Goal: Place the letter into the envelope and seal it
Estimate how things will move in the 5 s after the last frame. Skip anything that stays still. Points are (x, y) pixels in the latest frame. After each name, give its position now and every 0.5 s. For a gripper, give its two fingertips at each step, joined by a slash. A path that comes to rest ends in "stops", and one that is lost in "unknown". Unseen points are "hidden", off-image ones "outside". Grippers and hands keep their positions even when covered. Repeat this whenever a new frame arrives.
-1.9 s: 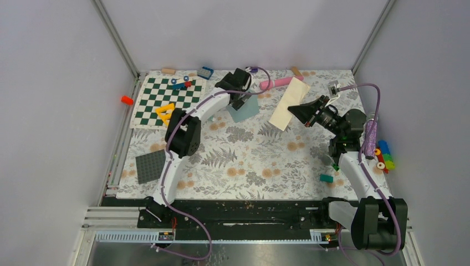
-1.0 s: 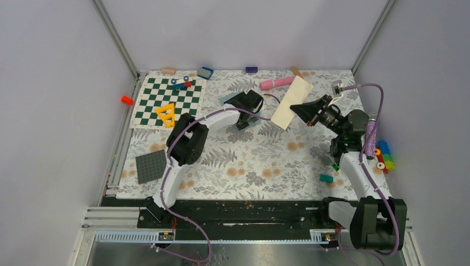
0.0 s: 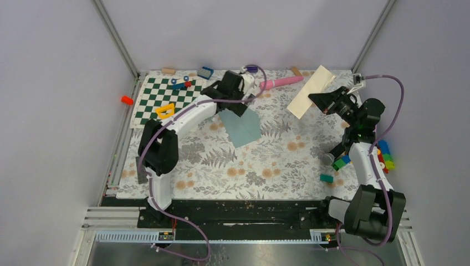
teal envelope: (242, 126) (242, 126) (243, 125) (243, 125) (247, 124) (259, 123) stops
cream folded letter: (311, 92) (303, 97) (303, 96) (303, 96) (303, 96) (293, 103) (285, 112) (279, 116) (275, 121) (273, 122) (271, 123)
robot's left gripper: (225, 98)/(241, 110) (223, 118)/(242, 121) (220, 129)/(239, 128) (221, 128)/(240, 127) (229, 124)/(247, 122) (243, 119)/(260, 119) (240, 121)/(257, 120) (243, 122)/(259, 120) (244, 123)/(260, 120) stops
robot's right gripper: (309, 94)/(309, 94) (302, 99)/(302, 99) (303, 98)/(303, 98) (302, 98)/(302, 98) (301, 98)/(301, 98) (294, 105)/(294, 105) (286, 111)/(286, 111) (278, 119)/(278, 119) (275, 120)/(275, 120) (272, 123)/(272, 123) (272, 123)/(272, 123)

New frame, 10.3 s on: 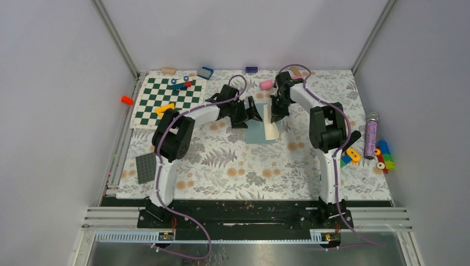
robot's right gripper: (272, 122)/(272, 122) (271, 112)/(271, 112) (271, 121)/(271, 121) (272, 125)/(272, 125) (275, 125)/(275, 125) (276, 127)/(276, 127) stops

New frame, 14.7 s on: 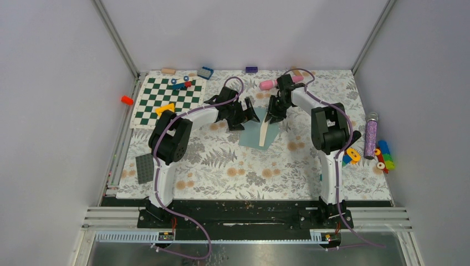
robot's right gripper: (266, 121)/(270, 123) (264, 120)/(269, 122) (263, 120)/(268, 122) (265, 127)/(270, 129) (264, 120)/(269, 121) (264, 118)/(269, 120) (264, 117)/(268, 118) (263, 124)/(268, 126) (256, 138)/(261, 139) (257, 141)/(262, 143) (254, 142)/(259, 143)

